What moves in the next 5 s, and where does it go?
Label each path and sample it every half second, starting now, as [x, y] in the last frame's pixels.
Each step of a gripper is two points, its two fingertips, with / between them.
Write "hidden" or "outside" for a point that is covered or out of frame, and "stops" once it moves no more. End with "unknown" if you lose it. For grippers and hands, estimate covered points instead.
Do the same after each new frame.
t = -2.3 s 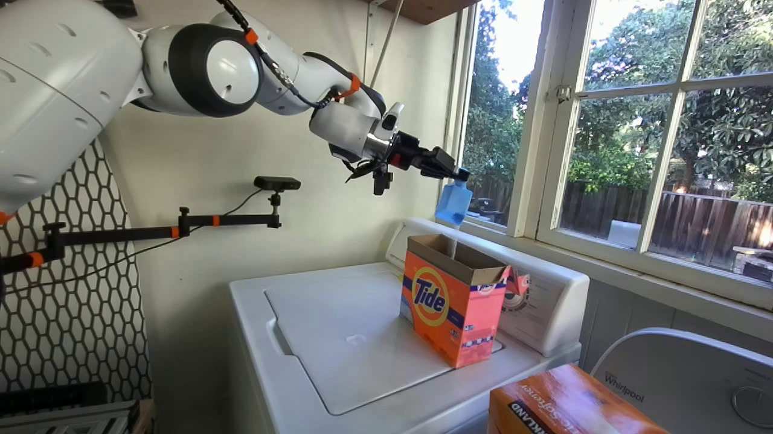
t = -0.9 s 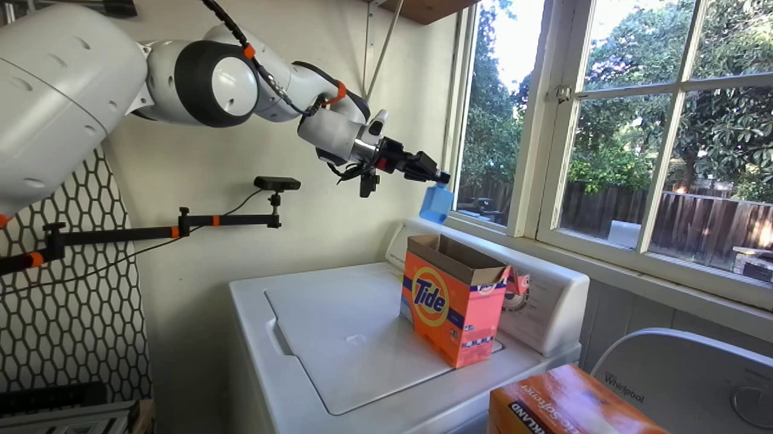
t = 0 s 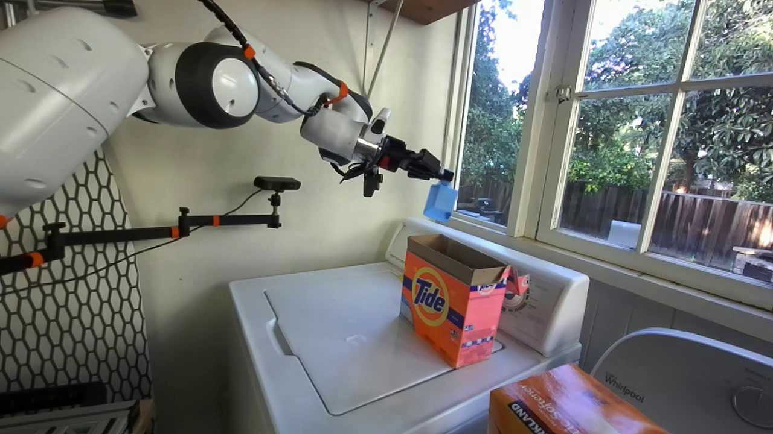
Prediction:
blue plastic scoop: [441, 200] [441, 203] [442, 205] [442, 207] [441, 207] [441, 207] [428, 212] [409, 216] [397, 219] [384, 223] [373, 227]
gripper: [453, 178]/[452, 179] [463, 174]/[462, 175] [462, 181]/[461, 182] [459, 186]/[458, 187] [463, 185]/[462, 184] [462, 191]/[461, 189] [451, 199]/[449, 196] [433, 204]/[432, 201] [413, 207]/[412, 204] [406, 210]/[406, 207] [399, 221]/[399, 218]

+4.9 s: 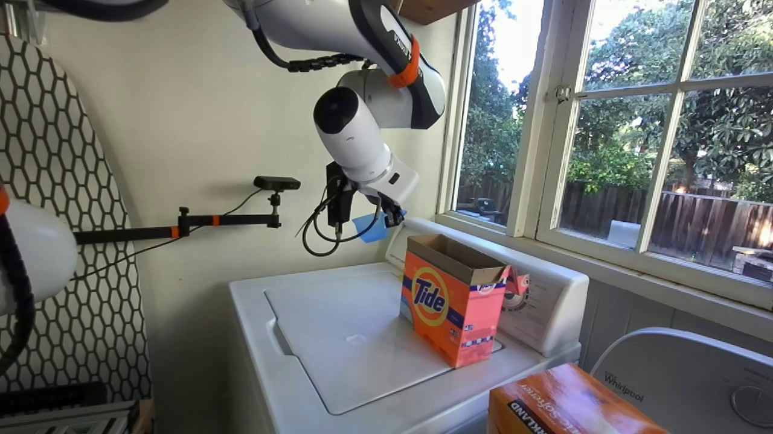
blue plastic scoop: [373, 227] [371, 231] [369, 235] [367, 239] [362, 246] [351, 257] [345, 265] [342, 275] [340, 286] [339, 296] [343, 304]
gripper: [400, 219]/[400, 216] [391, 231]/[391, 228] [396, 229]/[395, 226] [398, 229]/[397, 225] [391, 239]/[390, 236] [381, 252]/[381, 248] [376, 261]/[375, 257] [374, 271]/[373, 267] [371, 283]/[371, 279] [367, 290]/[367, 286] [372, 297]/[371, 293]

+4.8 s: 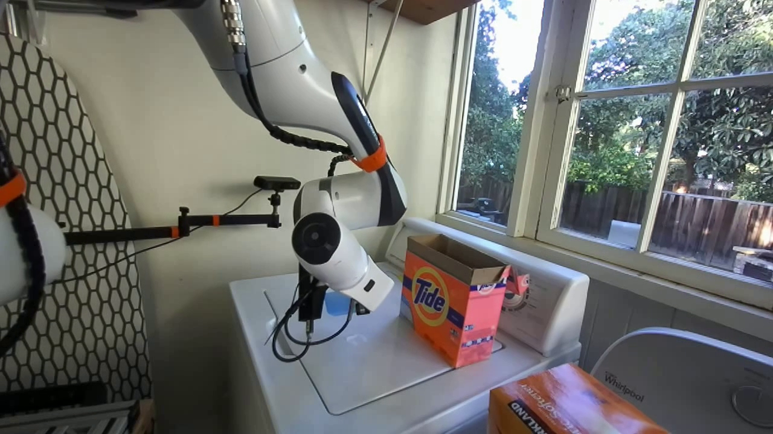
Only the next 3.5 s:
blue plastic scoop: [341, 300] [347, 309] [350, 313] [353, 316] stops
gripper: [369, 294]/[369, 290] [375, 301]/[375, 297] [380, 310]/[379, 298] [384, 317]/[380, 286] [390, 311]/[385, 276] [383, 305]/[375, 272] [374, 309]/[363, 279] [370, 313]/[357, 284]

